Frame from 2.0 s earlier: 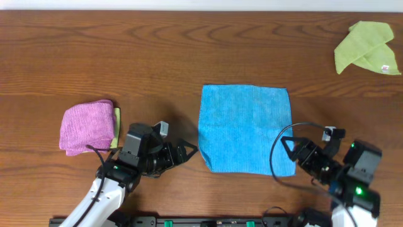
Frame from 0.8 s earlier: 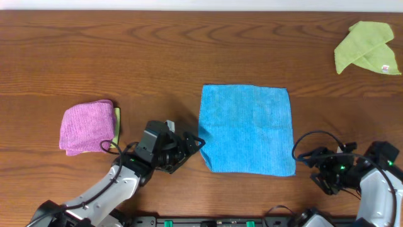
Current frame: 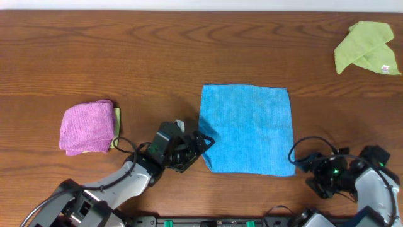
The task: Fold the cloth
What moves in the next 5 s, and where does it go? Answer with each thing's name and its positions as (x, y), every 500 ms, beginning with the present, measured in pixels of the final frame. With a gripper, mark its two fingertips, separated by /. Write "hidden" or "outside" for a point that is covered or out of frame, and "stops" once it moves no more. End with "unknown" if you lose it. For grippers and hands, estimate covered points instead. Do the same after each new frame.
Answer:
robot's left gripper: (202, 154)/(216, 142) (207, 157)/(222, 145) (211, 156)/(220, 149) (215, 153)/(215, 153) stops
robot's right gripper: (295, 162)/(306, 180) (294, 164)/(305, 181) (294, 164)/(305, 181) (294, 164)/(306, 182) (294, 164)/(307, 183) (296, 155)/(304, 174) (290, 150)/(299, 166) (284, 148)/(295, 163) (283, 153)/(292, 168) (281, 156)/(289, 167) (281, 160)/(286, 167)

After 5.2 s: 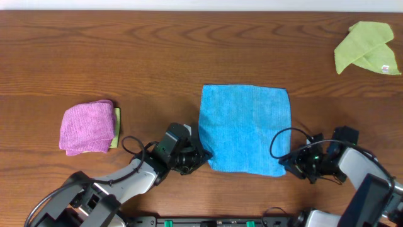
blue cloth: (245, 129) (247, 130) (249, 127) (251, 120) (251, 115) (253, 108) (251, 105) (251, 103) stops
robot's left gripper: (214, 154)/(214, 154) (214, 152)/(214, 152) (214, 146)/(215, 146) (218, 135)/(218, 135) (216, 124)/(216, 124) (218, 109)/(219, 109) (215, 102)/(215, 101) (216, 95)/(216, 95) (217, 93)/(218, 93) (214, 93)/(216, 92) (197, 89)/(210, 85)
robot's right gripper: (281, 163)/(282, 165) (282, 166)/(282, 166) (287, 164)/(287, 164) (294, 141)/(294, 141) (291, 130)/(291, 130) (296, 118)/(296, 118) (291, 105)/(291, 105) (290, 98)/(290, 98) (289, 92)/(289, 92) (284, 90)/(285, 91) (275, 85)/(289, 96)

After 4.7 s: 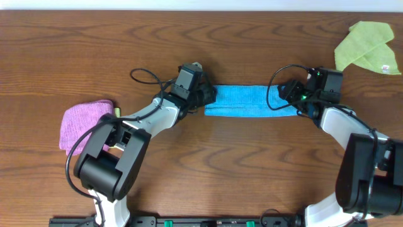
robot's left gripper: (209, 93)/(218, 91) (194, 90)/(207, 86) (194, 86)/(209, 84) (218, 84)/(219, 84) (222, 83)/(223, 83) (218, 90)/(219, 90) (218, 93)/(219, 93) stops
robot's right gripper: (279, 86)/(291, 95) (278, 83)/(292, 94) (289, 97)/(305, 111) (292, 102)/(308, 119) (293, 103)/(308, 121) (290, 104)/(304, 123) (289, 104)/(302, 122) (289, 101)/(299, 115) (288, 99)/(293, 106) (286, 103)/(286, 103) (276, 96)/(276, 96)

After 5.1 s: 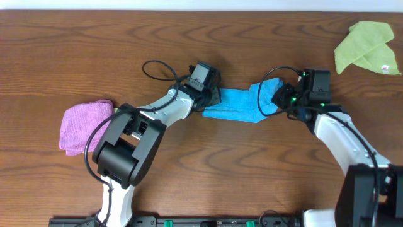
blue cloth: (245, 102) (237, 102) (229, 102) (224, 102) (221, 102) (218, 102) stops
robot's left gripper: (217, 96)/(217, 96) (216, 95)/(216, 95) (213, 95)/(213, 95) (209, 85)/(210, 85) (192, 73)/(193, 73) (186, 75)/(187, 75) (181, 70)/(181, 70) (180, 69)/(180, 69) (180, 69)/(180, 69) (169, 79)/(171, 79) (175, 86)/(176, 86)
robot's right gripper: (276, 95)/(276, 95) (257, 92)/(257, 92) (244, 91)/(244, 91) (238, 90)/(238, 90) (230, 92)/(230, 92) (214, 89)/(214, 89) (206, 93)/(206, 93) (196, 95)/(207, 97) (186, 91)/(205, 94) (261, 83)/(289, 88) (279, 134)/(310, 134)

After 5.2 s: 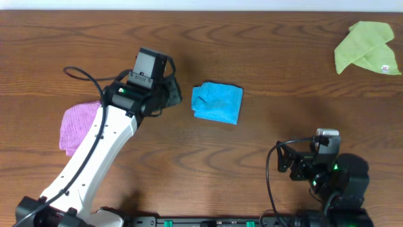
blue cloth: (217, 103) (217, 103) (217, 103) (217, 103) (217, 103) (218, 102) (218, 102) (219, 102) (222, 101) (225, 102) (202, 101)
robot's left gripper: (178, 93)/(179, 93) (164, 118)/(172, 114) (177, 118)/(188, 106) (189, 118)/(195, 103) (193, 126)/(200, 109) (200, 121)/(207, 105) (204, 114)/(211, 100) (204, 113)/(209, 103) (207, 110)/(209, 106) (212, 107)/(212, 107) (196, 100)/(197, 100)
robot's right gripper: (279, 143)/(309, 144) (287, 140)/(318, 146) stops

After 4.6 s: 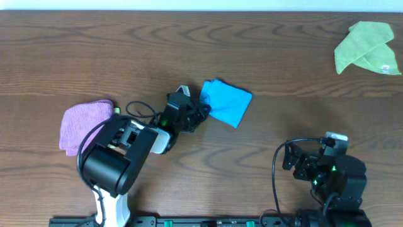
blue cloth: (225, 103) (196, 101) (166, 99) (141, 104) (120, 107) (107, 104) (97, 104) (95, 109) (93, 116) (90, 120) (86, 122)
robot's left gripper: (211, 108)/(211, 108) (191, 99)/(191, 99) (162, 96)/(162, 96) (139, 100)/(139, 100) (114, 102)/(114, 102) (102, 102)/(102, 102) (92, 100)/(92, 100) (91, 107)/(91, 107) (86, 117)/(87, 117) (76, 125)/(77, 125) (71, 130)/(75, 126)

